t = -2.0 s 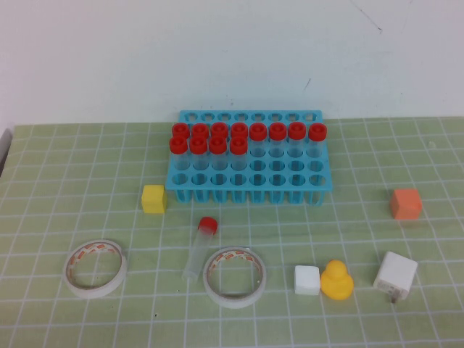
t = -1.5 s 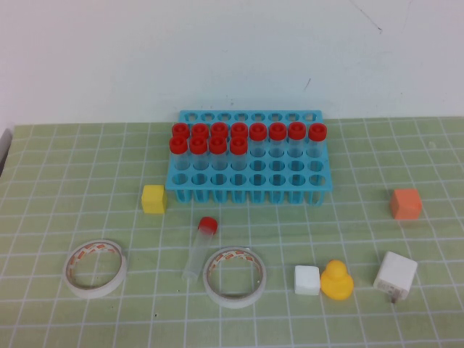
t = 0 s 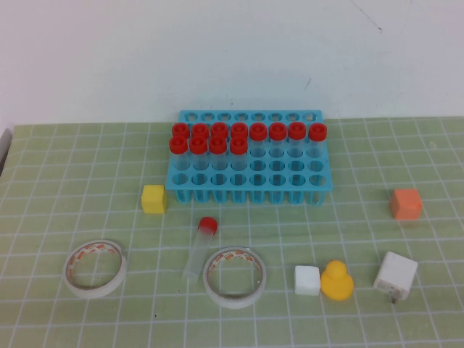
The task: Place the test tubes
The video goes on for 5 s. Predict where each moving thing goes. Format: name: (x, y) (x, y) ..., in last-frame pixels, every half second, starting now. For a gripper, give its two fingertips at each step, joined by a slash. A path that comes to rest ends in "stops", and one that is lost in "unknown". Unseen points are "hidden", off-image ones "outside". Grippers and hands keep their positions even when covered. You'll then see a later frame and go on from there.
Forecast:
clear test tube with red cap: (200, 249) (200, 249) (200, 249) (200, 249) (200, 249) (200, 249) (199, 248) (196, 248) (194, 247) (192, 248) (185, 246)
right gripper: outside outside outside outside (257, 262)/(265, 249) (193, 268)/(213, 253) (179, 268)/(207, 254) (177, 268)/(206, 254) (176, 267)/(204, 253) (177, 266)/(204, 252) (176, 264)/(201, 251)

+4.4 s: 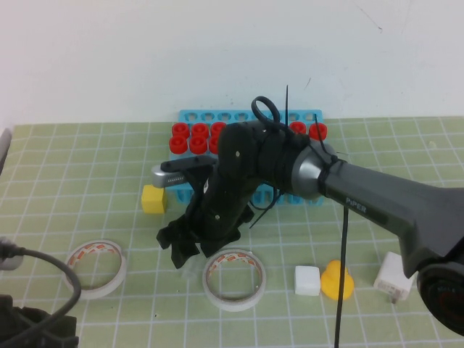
clear test tube with red cap: (194, 248) (185, 246) (186, 246) (184, 246) (182, 244) (186, 203) (191, 167) (203, 141) (210, 240) (226, 223) (221, 229)
left gripper: outside outside outside outside outside (59, 296)/(67, 303) (41, 301)/(50, 309) (26, 304)/(38, 312) (20, 260)/(32, 268) (52, 234)/(68, 246) (82, 243)/(114, 269)
right gripper: (178, 266)/(204, 252) (176, 264)/(202, 251) (175, 265)/(199, 252) (181, 266)/(196, 254) (178, 263)/(194, 252) (186, 221)/(201, 210) (190, 191)/(209, 179) (209, 187)/(229, 173) (212, 275)/(236, 260) (228, 257)/(249, 242) (221, 265)/(244, 249)

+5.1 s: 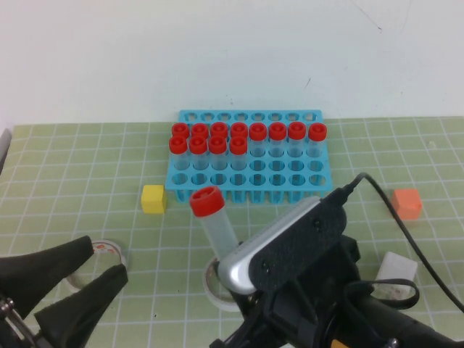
clear test tube with red cap: (220, 231) (152, 250) (142, 257) (139, 264) (136, 244) (115, 249) (105, 250) (93, 247) (85, 243) (75, 238) (50, 230)
left gripper: (88, 245)/(123, 274) (107, 260)/(138, 273) (103, 246)/(132, 252) (86, 217)/(117, 221) (81, 214)/(113, 218) (81, 213)/(111, 219) (78, 211)/(107, 217) (62, 202)/(93, 210) (51, 196)/(85, 206) (44, 192)/(80, 206) (24, 187)/(62, 202)
right gripper: (220, 267)/(243, 251) (157, 290)/(183, 261) (149, 296)/(174, 267) (144, 300)/(167, 273) (139, 281)/(162, 257) (125, 287)/(147, 264) (123, 284)/(145, 258) (145, 252)/(167, 216) outside outside outside

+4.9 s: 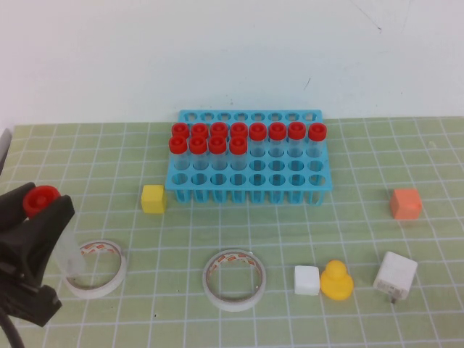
clear test tube with red cap: (57, 231) (22, 226) (9, 236) (5, 260) (1, 257) hidden (158, 129) (191, 129) (246, 128) (266, 130) (264, 134)
left gripper: (30, 188)/(69, 204) (0, 183)/(33, 196) (0, 194)/(20, 204) (0, 223)/(22, 234) (0, 217)/(9, 228) (17, 184)/(20, 195) (102, 121)/(121, 131) (174, 96)/(198, 107) (237, 98)/(259, 109) (260, 102)/(281, 113) (256, 107)/(278, 117)

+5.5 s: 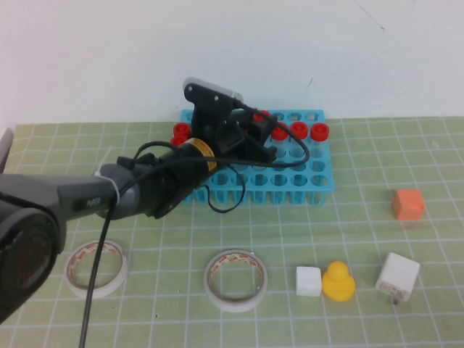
clear test tube with red cap: (261, 138) (260, 150) stops
left gripper: (252, 112)/(274, 121) (255, 122)/(282, 134) (236, 51)/(257, 63) outside (25, 144)/(39, 153) (37, 225)/(48, 232) outside outside outside (0, 330)/(2, 336) outside

